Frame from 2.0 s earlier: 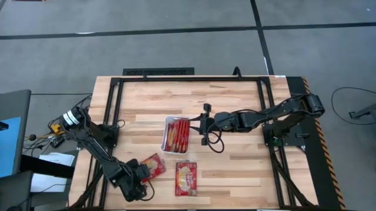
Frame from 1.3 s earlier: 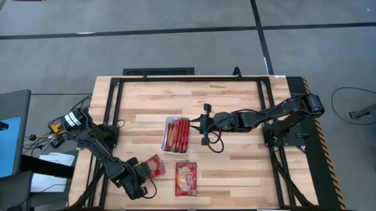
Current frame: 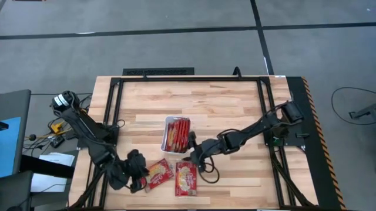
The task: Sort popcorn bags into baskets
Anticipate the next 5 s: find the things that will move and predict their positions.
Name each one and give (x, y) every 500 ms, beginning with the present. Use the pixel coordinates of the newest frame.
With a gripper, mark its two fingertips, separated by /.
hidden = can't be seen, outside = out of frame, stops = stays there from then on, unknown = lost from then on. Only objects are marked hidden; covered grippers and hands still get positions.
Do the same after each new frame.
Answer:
red popcorn bag: (158, 175) (158, 175) (158, 175) (158, 179) (157, 177) (157, 177) (157, 176) (156, 169) (156, 169) (157, 166) (156, 165)
robot's left gripper: (150, 173)/(150, 175) (146, 160)/(149, 168) (148, 165)/(151, 171) (148, 173)/(148, 173) (154, 167)/(154, 167) (156, 185)/(156, 188) (158, 181)/(157, 194) (157, 178)/(155, 188) (153, 173)/(152, 180) (154, 169)/(154, 175) (153, 169)/(153, 169)
robot's right gripper: (181, 158)/(179, 149) (180, 147)/(180, 138) (182, 145)/(181, 137) (182, 143)/(182, 136) (181, 152)/(179, 144) (181, 147)/(181, 139) (183, 150)/(183, 142) (183, 149)/(183, 141) (183, 149)/(183, 142) stops

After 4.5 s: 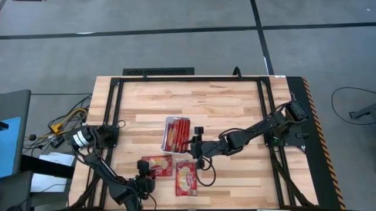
red popcorn bag: (157, 166) (156, 165) (156, 164) (158, 163) (160, 164) (163, 165) (165, 163) (168, 155) (171, 149) stops
robot's left gripper: (154, 169)/(154, 175) (153, 169)/(153, 169) (153, 170)/(153, 170) (155, 167)/(155, 167) (159, 166)/(159, 166) (162, 166)/(162, 166) (161, 164)/(161, 165) (146, 158)/(151, 166) (153, 147)/(160, 157) (162, 153)/(166, 162) (165, 150)/(166, 154)
robot's right gripper: (183, 150)/(183, 143) (184, 151)/(184, 144) (181, 156)/(180, 151) (169, 168)/(167, 157) (167, 169)/(165, 162) (168, 165)/(168, 164) (170, 166)/(170, 166) (176, 149)/(176, 149) stops

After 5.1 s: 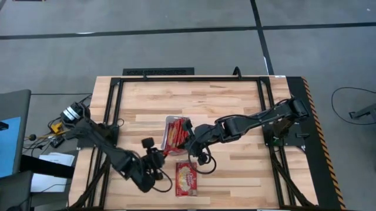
red popcorn bag: (174, 149) (189, 166) (190, 166) (189, 165) (189, 164) (189, 163) (190, 165) (190, 164) (189, 159) (190, 163) (190, 163)
robot's left gripper: (168, 152)/(168, 156) (172, 161)/(172, 161) (171, 166)/(171, 170) (175, 166)/(174, 172) (177, 169)/(176, 174) (176, 170)/(176, 176) (178, 166)/(177, 172) (182, 160)/(182, 172) (185, 155)/(185, 166) (185, 164)/(185, 170) (186, 165)/(185, 166)
robot's right gripper: (177, 148)/(177, 148) (184, 144)/(184, 143) (203, 160)/(202, 158) (211, 172)/(206, 162) (201, 167)/(198, 158) (200, 161)/(199, 160) (203, 163)/(202, 162) (203, 162)/(203, 161) (203, 159)/(203, 158) (204, 163)/(204, 162) (203, 164)/(201, 161)

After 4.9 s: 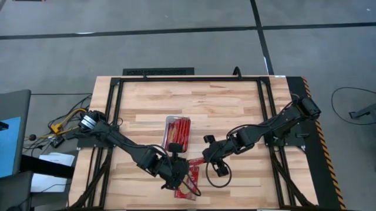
red popcorn bag: (190, 163) (188, 161) (171, 137) (163, 124) (165, 123) (168, 126) (169, 130) (170, 132) stops
robot's left gripper: (186, 165)/(186, 165) (180, 168)/(180, 168) (163, 146)/(164, 146) (156, 130)/(156, 130) (165, 131)/(165, 131) (169, 136)/(169, 136) (169, 143)/(169, 143) (172, 141)/(175, 143) (169, 141)/(174, 147) (168, 159)/(171, 167) (171, 173)/(173, 181)
robot's right gripper: (203, 163)/(203, 162) (199, 166)/(196, 158) (205, 139)/(206, 132) (206, 136)/(207, 132) (205, 131)/(206, 127) (205, 131)/(207, 127) (208, 131)/(209, 127) (208, 131)/(209, 127) (207, 144)/(208, 140) (197, 165)/(199, 158) (197, 176)/(198, 169)

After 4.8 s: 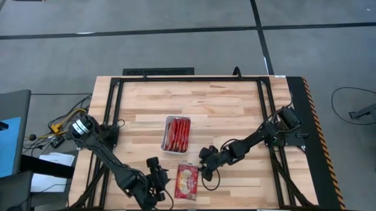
red popcorn bag: (187, 182) (186, 183) (186, 181) (186, 180) (176, 167) (167, 154) (161, 146) (160, 147) (155, 149) (150, 150) (151, 151)
robot's left gripper: (170, 171)/(172, 179) (175, 170)/(176, 177) (180, 167)/(182, 174) (174, 165)/(176, 172) (162, 163)/(164, 171) (163, 169)/(163, 178) (166, 157)/(163, 166) (164, 155)/(164, 156) (161, 159)/(161, 159) (153, 162)/(153, 162) (157, 168)/(157, 168)
robot's right gripper: (198, 172)/(200, 165) (194, 177)/(195, 171) (193, 174)/(194, 172) (192, 172)/(192, 172) (180, 171)/(180, 171) (172, 146)/(172, 146) (171, 140)/(171, 140) (171, 141)/(171, 141) (174, 153)/(173, 147) (173, 158)/(173, 148) (164, 154)/(162, 144)

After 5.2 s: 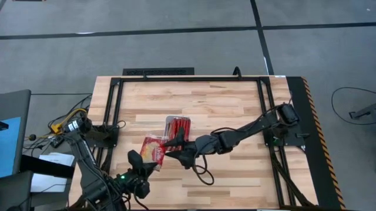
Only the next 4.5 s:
red popcorn bag: (152, 152) (154, 152) (158, 147) (163, 141) (166, 142) (169, 140) (168, 130) (168, 124) stops
robot's left gripper: (158, 165)/(158, 165) (162, 165)/(162, 165) (158, 159)/(159, 164) (164, 148)/(165, 160) (166, 149)/(166, 150) (160, 143)/(160, 143) (160, 135)/(160, 135) (162, 127)/(162, 127) (165, 127)/(166, 127) (166, 130)/(168, 131)
robot's right gripper: (165, 155)/(163, 146) (164, 151)/(164, 148) (171, 139)/(171, 139) (172, 137)/(172, 137) (174, 141)/(174, 140) (180, 140)/(181, 131) (195, 123)/(200, 114) (201, 120)/(206, 112) stops

